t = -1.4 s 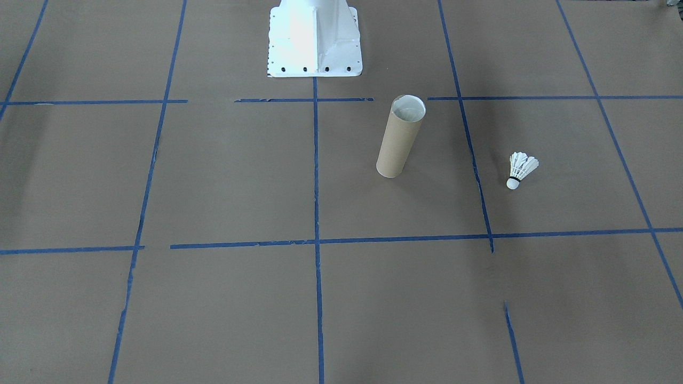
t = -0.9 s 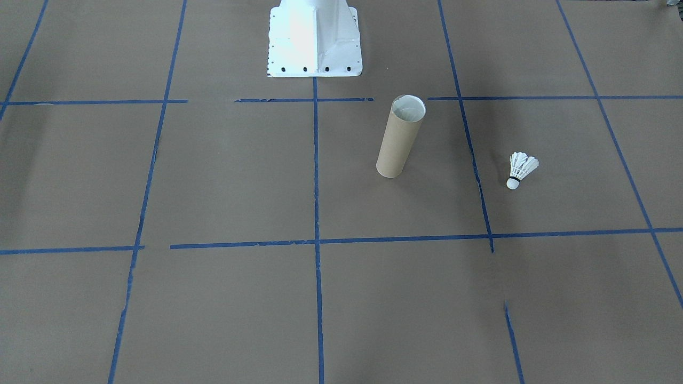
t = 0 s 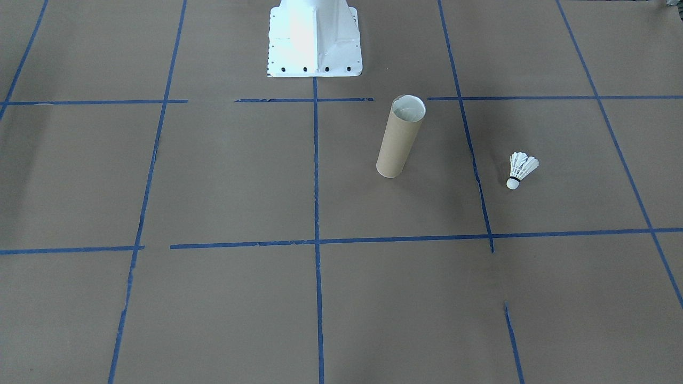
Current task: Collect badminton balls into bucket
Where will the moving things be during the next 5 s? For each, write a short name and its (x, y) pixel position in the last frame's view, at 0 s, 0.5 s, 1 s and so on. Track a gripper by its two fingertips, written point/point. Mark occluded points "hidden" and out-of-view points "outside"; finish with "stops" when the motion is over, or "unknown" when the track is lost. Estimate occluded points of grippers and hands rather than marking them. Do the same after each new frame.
white badminton shuttlecock: (521, 170) (521, 170) (521, 170) (521, 170) (521, 170) (521, 170) (521, 170) (523, 158) (525, 147) (523, 138) (519, 129)
black robot gripper: outside outside (617, 156)/(621, 160) (584, 155)/(589, 160) (539, 155)/(544, 159) (529, 158)/(535, 162) (520, 161)/(525, 164) (523, 150)/(528, 153) (526, 139)/(531, 142) (522, 129)/(526, 132) (514, 119)/(519, 122)

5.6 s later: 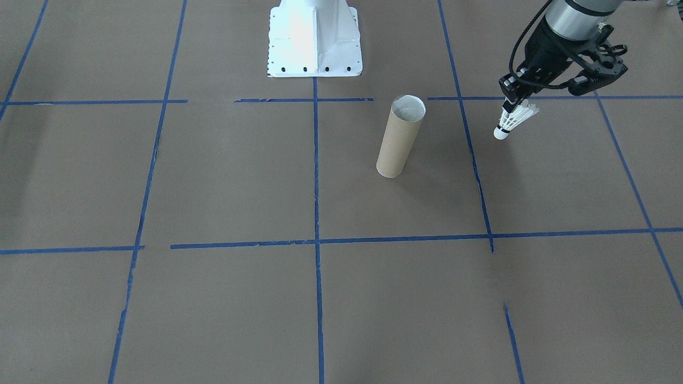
white badminton shuttlecock: (514, 118) (475, 101) (437, 84) (426, 94) (416, 104) (408, 112) stops
black robot gripper: (506, 108)/(510, 111) (463, 92)/(468, 94) (420, 76)/(426, 78) (414, 84)/(419, 85) (407, 91)/(412, 93) (407, 98)/(411, 99) (444, 98)/(448, 101) outside outside outside outside

